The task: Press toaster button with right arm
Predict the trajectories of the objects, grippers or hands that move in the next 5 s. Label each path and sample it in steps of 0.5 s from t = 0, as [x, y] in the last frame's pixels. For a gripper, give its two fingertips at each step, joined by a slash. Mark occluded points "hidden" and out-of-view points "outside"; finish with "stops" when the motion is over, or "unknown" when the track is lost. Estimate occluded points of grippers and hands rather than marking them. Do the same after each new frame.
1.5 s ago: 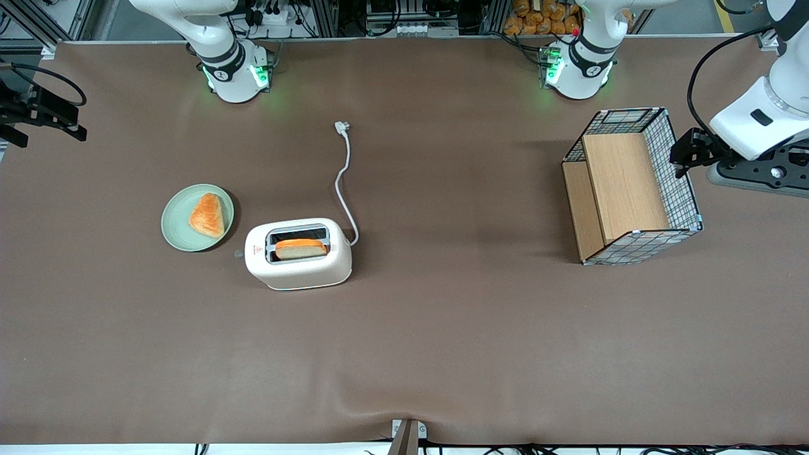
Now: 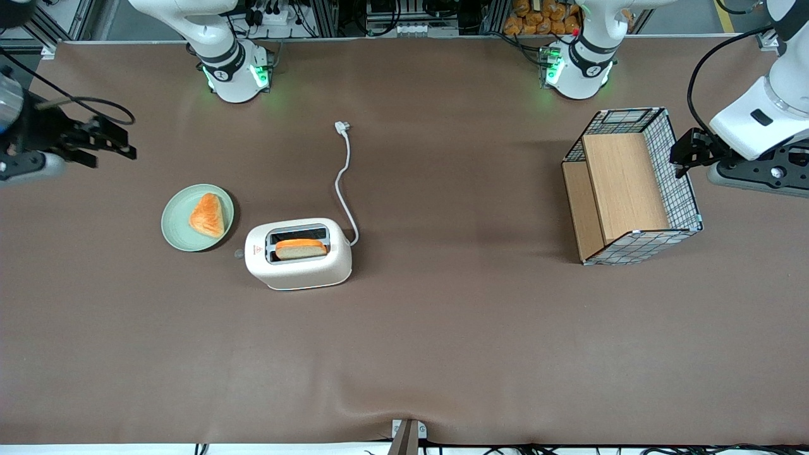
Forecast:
gripper: [97, 163]/[135, 154] [163, 185]/[166, 184] [185, 199]/[185, 199] [200, 209]/[201, 209] [222, 223]/[222, 223] [242, 238]/[242, 238] [242, 244]/[242, 244] [245, 249]/[245, 249] [244, 249]/[245, 249] [246, 253]/[246, 253] [249, 254]/[249, 254]

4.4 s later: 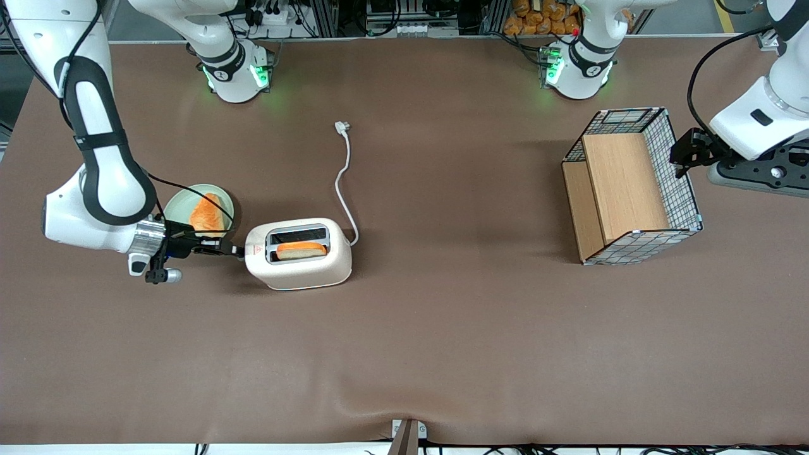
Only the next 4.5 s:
gripper: [245, 252]/[245, 252] [248, 254]/[249, 254] [251, 257]/[251, 257] [247, 259]/[247, 259] [247, 261]/[248, 261] [233, 267]/[233, 267] [173, 253]/[173, 253] [111, 210]/[132, 212] [47, 140]/[95, 141] [36, 125]/[88, 129]

